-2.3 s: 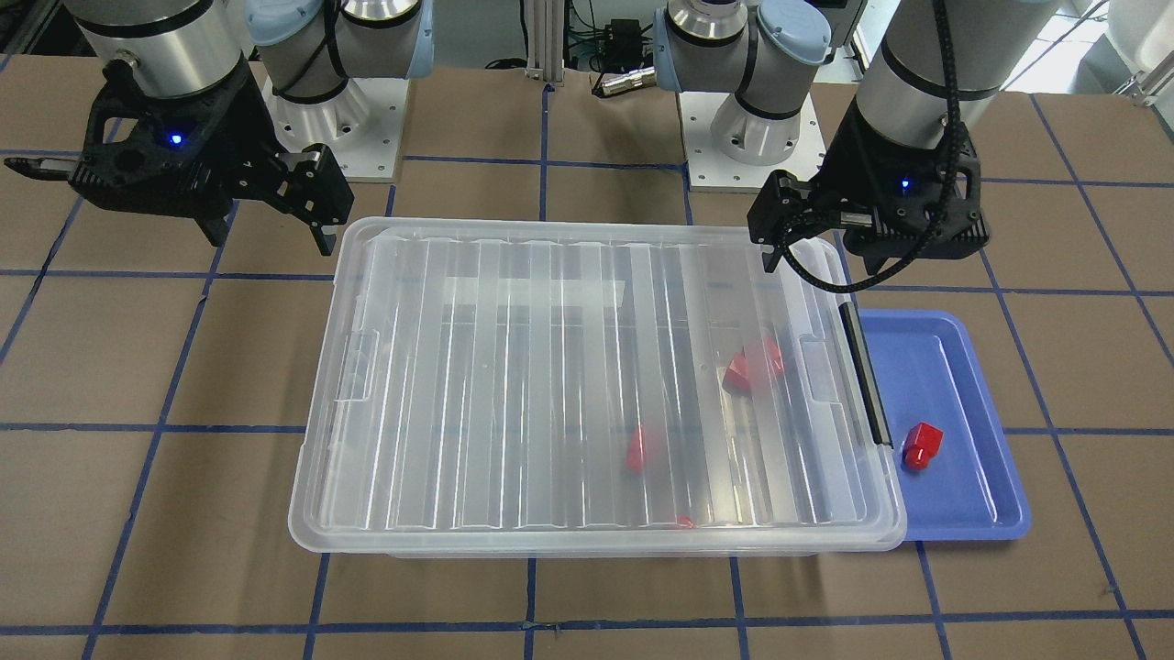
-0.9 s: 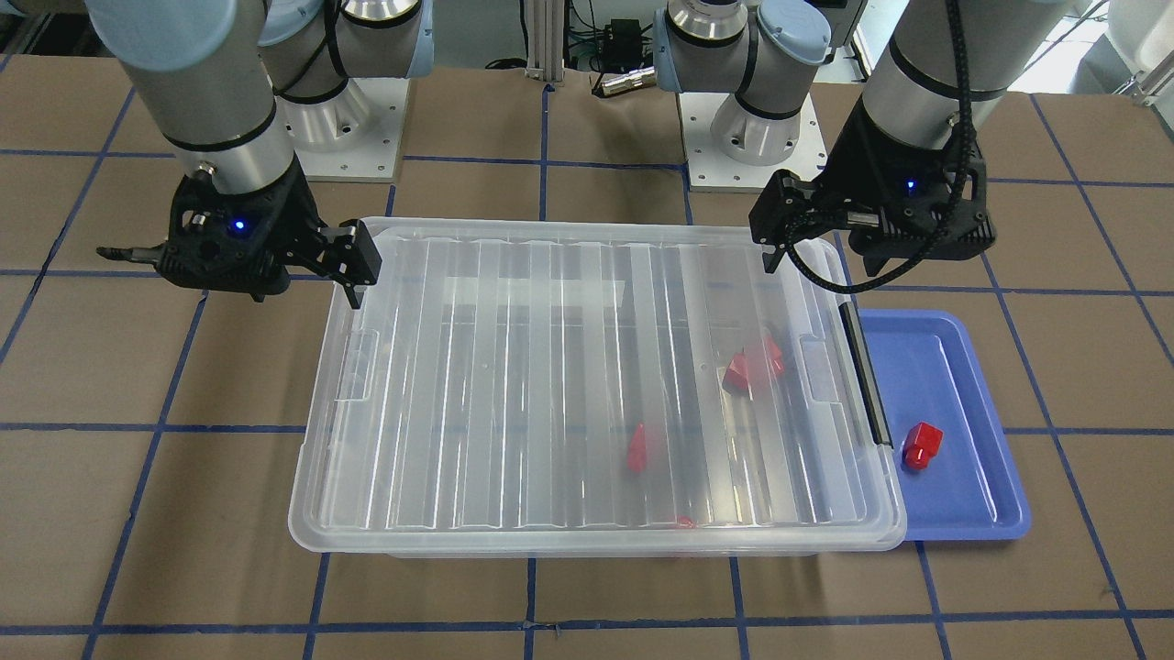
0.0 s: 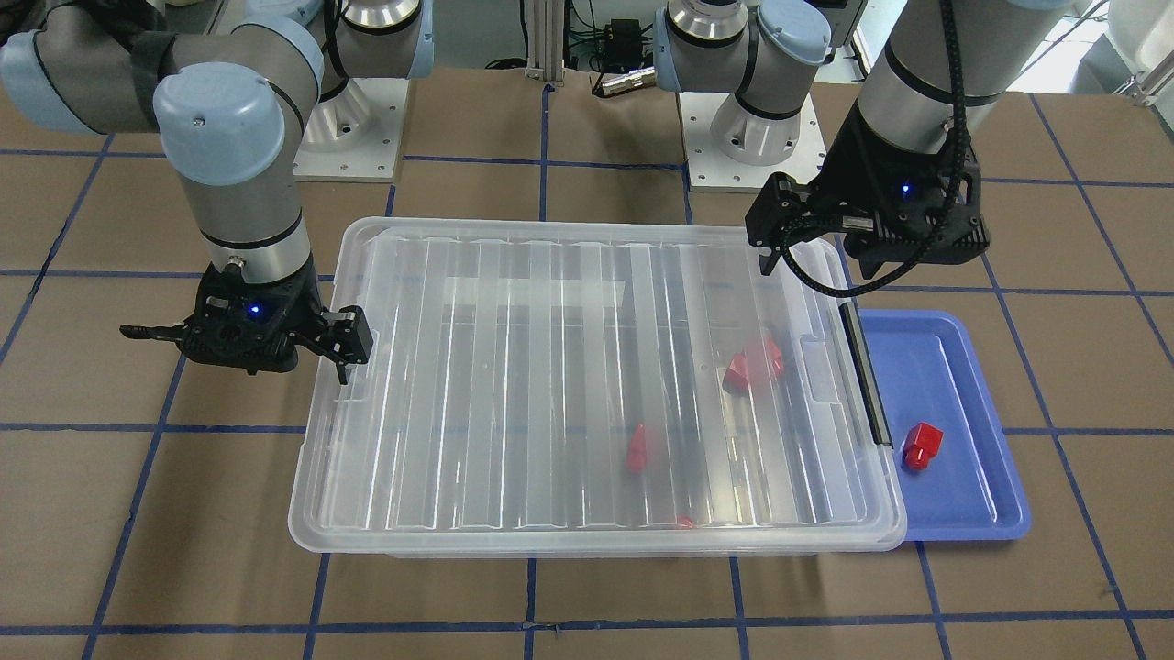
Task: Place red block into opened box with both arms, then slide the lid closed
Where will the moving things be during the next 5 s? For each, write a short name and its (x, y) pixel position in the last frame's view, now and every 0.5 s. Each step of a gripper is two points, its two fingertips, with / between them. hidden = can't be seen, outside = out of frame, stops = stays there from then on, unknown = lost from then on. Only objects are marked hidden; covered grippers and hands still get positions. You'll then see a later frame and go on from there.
clear plastic lid: (593, 379) (523, 378) (463, 377) (429, 375) (395, 372) stops
red block: (921, 444) (921, 444) (921, 444) (921, 444) (921, 444) (921, 444) (921, 444) (921, 444) (943, 444) (974, 445) (958, 442)
robot's left gripper: (858, 272)/(766, 268) (857, 272)/(765, 267) (859, 273)/(767, 269) (870, 275)/(776, 269) (920, 328)/(837, 310) (978, 382)/(909, 360) (986, 423)/(926, 399) (955, 448)/(902, 425) (928, 453)/(898, 440) (966, 459)/(941, 449) (990, 430)/(960, 418)
robot's right gripper: (343, 375)/(260, 366) (287, 377)/(200, 364) (192, 374)/(102, 355) (138, 363)/(49, 337) (135, 358)/(39, 334) (267, 304)/(167, 303) (310, 270)/(215, 272) (311, 267)/(217, 270) (311, 268)/(216, 271) (227, 282)/(134, 277) (84, 297)/outside

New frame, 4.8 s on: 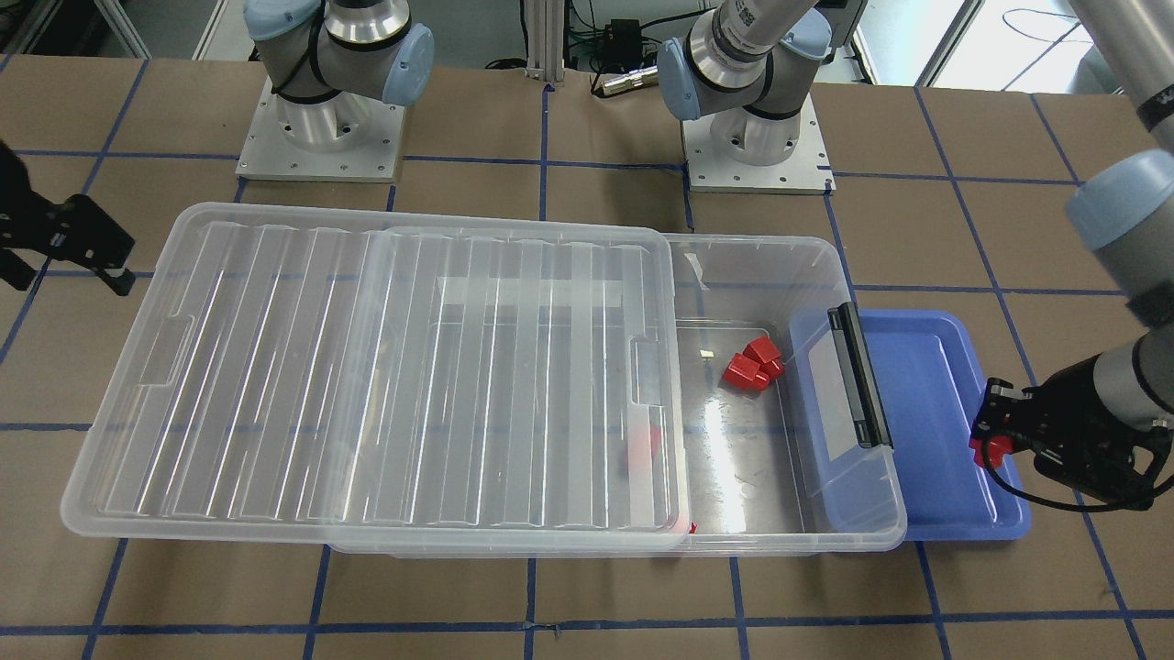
clear plastic lid: (393, 372) (393, 372) (393, 372) (393, 372) (393, 372) (393, 372) (404, 373) (430, 375) (474, 376) (534, 378) (566, 379)
red block: (992, 446) (906, 437) (820, 429) (761, 423) (749, 422) stops
robot's left gripper: (1000, 446)/(972, 434) (911, 403)/(880, 392) (797, 406)/(769, 400) (769, 424)/(743, 420) (760, 423)/(735, 422) (753, 423)/(729, 423) (785, 425)/(725, 427) (843, 350)/(758, 352) (838, 265)/(747, 259) (860, 262)/(769, 249) (863, 266)/(772, 253)
robot's right gripper: (126, 288)/(33, 283) (78, 318)/outside (93, 323)/(4, 324) (97, 322)/(9, 324) (105, 319)/(18, 320) (111, 317)/(25, 319) (117, 320)/(32, 322) (136, 324)/(53, 325) (205, 335)/(123, 333) (265, 344)/(181, 344) (297, 350)/(212, 352)

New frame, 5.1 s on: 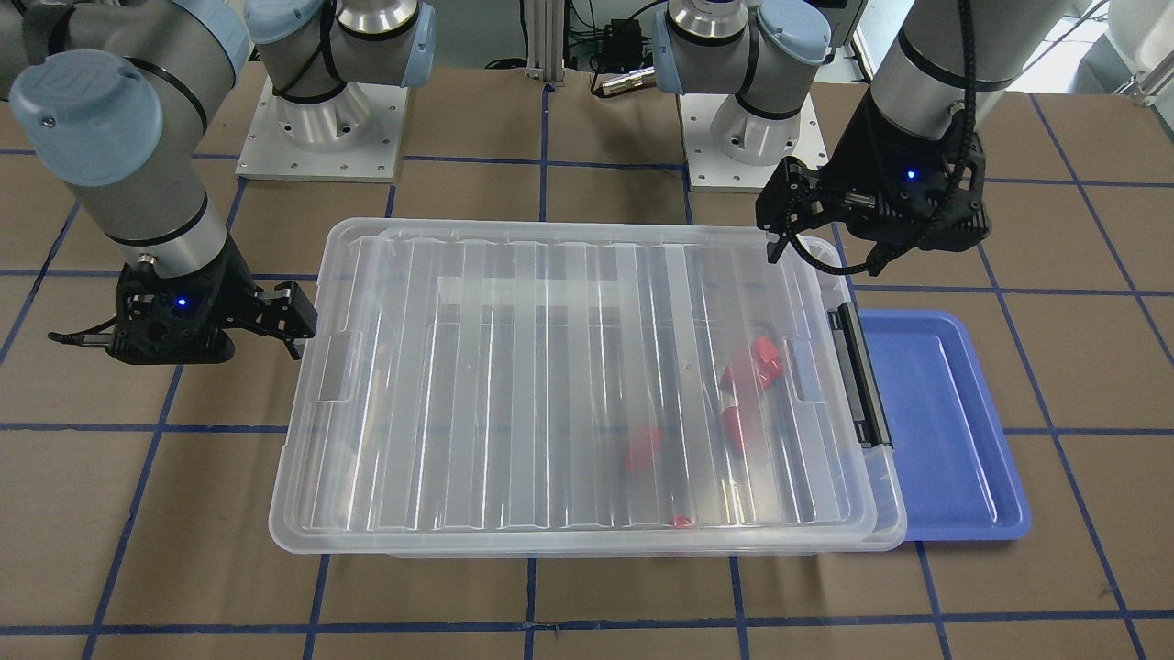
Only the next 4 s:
robot's right gripper: (295, 350)/(209, 353) (296, 311)/(195, 315) (331, 269)/(226, 272) stops

